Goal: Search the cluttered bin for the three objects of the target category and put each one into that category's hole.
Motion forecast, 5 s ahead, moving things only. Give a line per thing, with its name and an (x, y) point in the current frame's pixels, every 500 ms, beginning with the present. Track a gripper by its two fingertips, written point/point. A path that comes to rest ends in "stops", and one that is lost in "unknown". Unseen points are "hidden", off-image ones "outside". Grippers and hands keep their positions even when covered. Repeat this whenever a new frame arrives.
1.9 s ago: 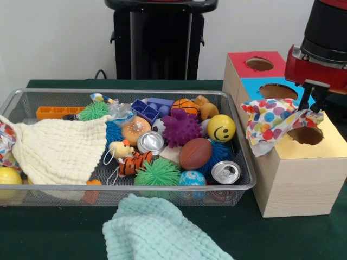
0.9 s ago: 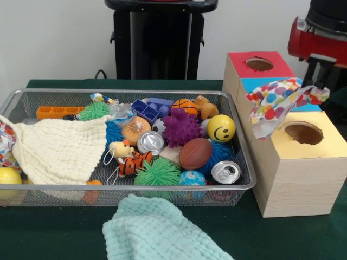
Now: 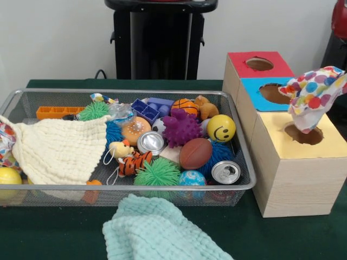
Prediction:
polka-dot tissue paper: (318, 94) (325, 100) (319, 113) (318, 123) (324, 140) (308, 135) (296, 103) (305, 77) (320, 83) (323, 104) (311, 120)
gripper: outside outside (345, 115)/(345, 115) (341, 139)/(341, 139) (339, 162)/(339, 162) (323, 162)/(323, 162) (309, 118)/(309, 118) (322, 79)/(322, 79) (344, 84)/(344, 84) outside (334, 130)/(334, 130)

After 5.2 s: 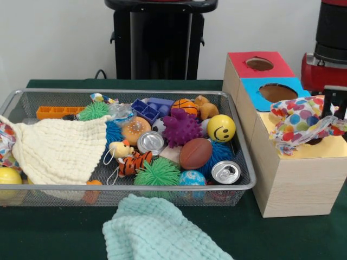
polka-dot tissue paper: (305, 123) (299, 124) (298, 128) (300, 130) (301, 132) (295, 138) (280, 143) (277, 125) (289, 110) (279, 110) (275, 112)
gripper: (329, 131)/(329, 131) (314, 135)/(314, 135) (310, 144)/(310, 144) (310, 149)/(310, 149) (311, 153)/(311, 153) (307, 159)/(307, 159) (293, 161)/(293, 161) (299, 134)/(299, 134) (316, 115)/(316, 115) (299, 121)/(299, 121) (291, 128)/(291, 128)

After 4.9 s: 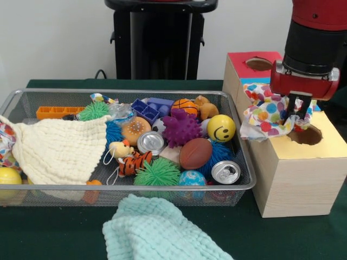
polka-dot tissue paper: (273, 112) (281, 114) (290, 114) (294, 117) (295, 123) (294, 125) (294, 126) stops
gripper: (290, 127)/(290, 127) (295, 133)/(295, 133) (308, 136)/(308, 136) (309, 145)/(309, 145) (305, 159)/(305, 159) (298, 162)/(298, 162) (293, 166)/(293, 166) (292, 169)/(292, 169) (292, 169)/(288, 169) stops

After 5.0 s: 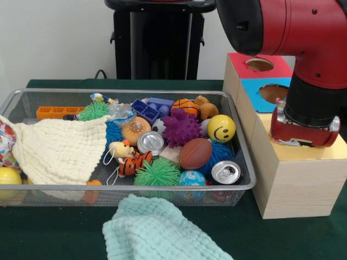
polka-dot tissue paper: (294, 128) (294, 128) (294, 123) (293, 106) (296, 85) (295, 78) (297, 89) (302, 105) (290, 131) (273, 138) (281, 119)
gripper: (291, 169)/(290, 169) (290, 169)/(290, 169) (292, 162)/(292, 162) (305, 131)/(305, 131) (321, 100)/(321, 100) (319, 96)/(319, 96) (318, 105)/(318, 105) (329, 121)/(329, 121) (315, 148)/(315, 148) (299, 147)/(299, 147) (309, 122)/(309, 122)

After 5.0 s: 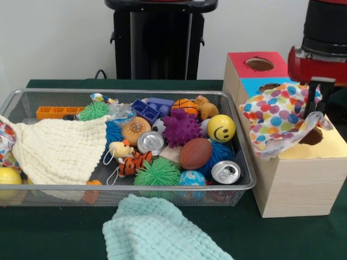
polka-dot tissue paper: (281, 119) (295, 109) (284, 120) (286, 122) (287, 127) (292, 129) (293, 128) (293, 127) (290, 125) (288, 122) (288, 119)
gripper: (309, 122)/(309, 122) (326, 112)/(326, 112) (310, 133)/(310, 133) (295, 151)/(295, 151) (300, 169)/(300, 169) (301, 168)/(301, 168) (299, 165)/(299, 165) (298, 164)/(298, 164) (296, 159)/(296, 159) (299, 157)/(294, 156) (301, 154)/(294, 153)

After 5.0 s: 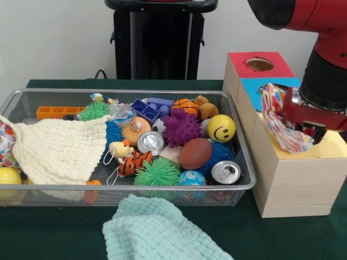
polka-dot tissue paper: (288, 119) (290, 119) (291, 118) (291, 118) (291, 118) (291, 118) (291, 118) (291, 118) (292, 118) (293, 118) (299, 116)
gripper: (301, 154)/(294, 153) (310, 137)/(300, 136) (327, 112)/(299, 107) (328, 100)/(298, 96) (314, 101)/(314, 101) (311, 102)/(311, 102) (304, 104)/(304, 104) (281, 116)/(281, 116) (268, 126)/(268, 126) (273, 130)/(273, 130) (282, 128)/(282, 128)

